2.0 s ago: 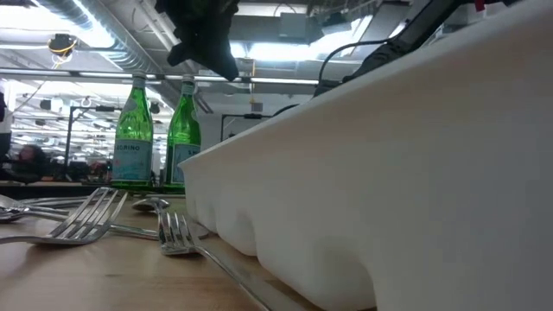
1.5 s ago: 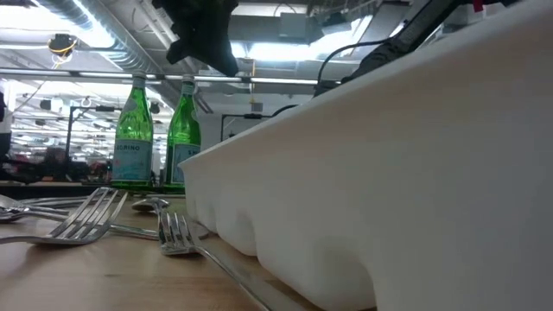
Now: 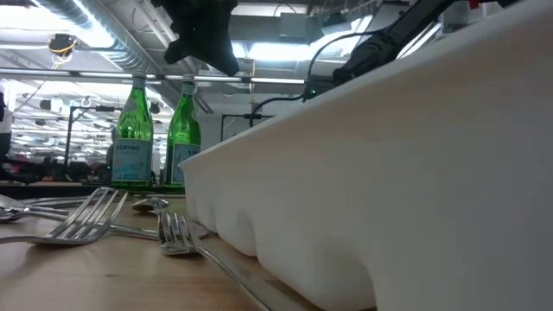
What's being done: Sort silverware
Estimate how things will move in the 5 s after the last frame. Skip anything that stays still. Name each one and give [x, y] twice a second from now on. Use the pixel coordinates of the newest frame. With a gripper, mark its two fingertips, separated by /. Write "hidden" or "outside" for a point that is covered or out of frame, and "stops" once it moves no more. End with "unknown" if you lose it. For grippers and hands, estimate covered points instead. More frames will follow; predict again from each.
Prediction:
silver spoon: hidden hidden [251, 85] [234, 52] [231, 29] [231, 29] [232, 29] [233, 30] [233, 30] [233, 30] [232, 26]
robot's left gripper: [234, 74]/[236, 72] [220, 46]/[223, 43] [188, 29]/[190, 26] [196, 52]/[204, 48] [216, 51]/[230, 43] [222, 50]/[235, 41] [222, 51]/[235, 41] [227, 52]/[239, 43] [234, 46]/[235, 46] stops
robot's right gripper: [340, 194]/[339, 194] [297, 154]/[297, 154] [247, 86]/[248, 87] [231, 36]/[231, 37] [230, 20]/[230, 21] [230, 20]/[230, 21] [230, 20]/[230, 21] [231, 22]/[232, 23] [231, 23]/[231, 24] [230, 22]/[231, 27] [237, 36]/[240, 46]

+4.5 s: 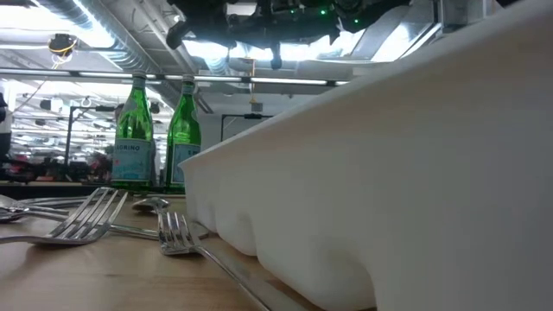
silver spoon: [233, 30] [232, 26] [239, 12] hidden hidden hidden hidden hidden hidden hidden hidden
robot's left gripper: [234, 46]/[234, 46] [232, 43]/[232, 43] [230, 32]/[230, 32] outside [380, 58]/[380, 58] [366, 137]/[367, 136] [344, 172]/[345, 171] [326, 201]/[327, 199] [321, 206]/[324, 200] [333, 152]/[344, 122] [233, 65]/[233, 41]
robot's right gripper: [230, 22]/[231, 27] [237, 36]/[240, 46] [260, 79]/[263, 88] [310, 77]/[313, 84] [370, 2]/[367, 15] outside outside outside/[346, 13] [348, 9]/[343, 23] [343, 18]/[340, 30] [321, 60]/[325, 66]

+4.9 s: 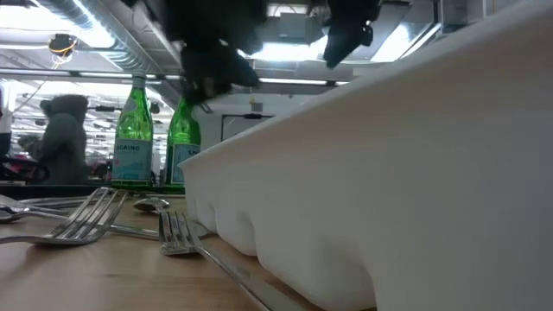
robot's left gripper: [253, 81]/[255, 55] [191, 24]/[189, 3] [184, 33]/[184, 15] [184, 44]/[186, 28] [185, 44]/[187, 28] [185, 44]/[187, 28] [185, 44]/[187, 28] [185, 44]/[187, 28] [186, 43]/[188, 26] [190, 43]/[195, 27] outside
robot's right gripper: [327, 54]/[330, 60] [288, 107]/[295, 110] [281, 168]/[291, 169] [285, 190]/[294, 190] [283, 188]/[292, 189] [284, 197]/[294, 197] [291, 199]/[295, 199] [295, 201]/[296, 201] [277, 161]/[277, 161] [237, 67]/[238, 67] outside

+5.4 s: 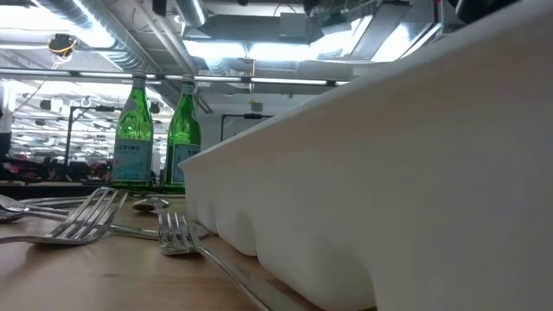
robot's right gripper: outside outside outside outside outside outside outside outside outside outside [244, 5]/[244, 17]

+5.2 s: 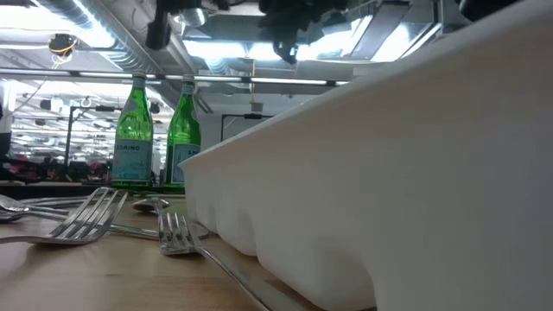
silver fork: [60, 226] [60, 226] [60, 226] [60, 226] [60, 226] [60, 226] [60, 226] [60, 226] [60, 226] [60, 226] [72, 230]
robot's left gripper: [231, 7]/[231, 7] [292, 34]/[292, 34] [366, 89]/[366, 89] [372, 185]/[372, 184] [364, 195]/[377, 177] [352, 100]/[363, 75] outside outside/[7, 66] outside/[15, 192] [4, 255]/[38, 245] [38, 254]/[43, 253]
robot's right gripper: [263, 17]/[262, 28] [296, 25]/[297, 33] [312, 48]/[314, 53] [324, 51]/[325, 57] [325, 52]/[326, 57] [329, 51]/[330, 57] [324, 48]/[325, 55] [320, 45]/[320, 52] [318, 41]/[318, 48] [310, 22]/[307, 32] [349, 18]/[344, 31]

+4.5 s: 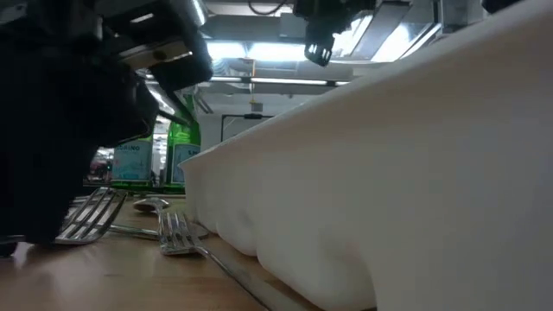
silver fork: [60, 226] [72, 230] [99, 219] [114, 142] [130, 155] hidden hidden hidden hidden [3, 210] [18, 218]
silver fork: [207, 256] [207, 256] [227, 258] [226, 265] [221, 270] stops
robot's left gripper: [4, 255]/[38, 245] [38, 254]/[43, 253] [90, 232]/[91, 232] [68, 153]/[68, 153] outside outside outside outside outside outside outside
robot's right gripper: [310, 22]/[307, 32] [349, 18]/[344, 31] [382, 73]/[377, 85] [371, 118]/[369, 126] [368, 126]/[366, 134] [368, 126]/[366, 134] [368, 126]/[366, 134] [365, 132]/[365, 140] [364, 135]/[365, 142] stops

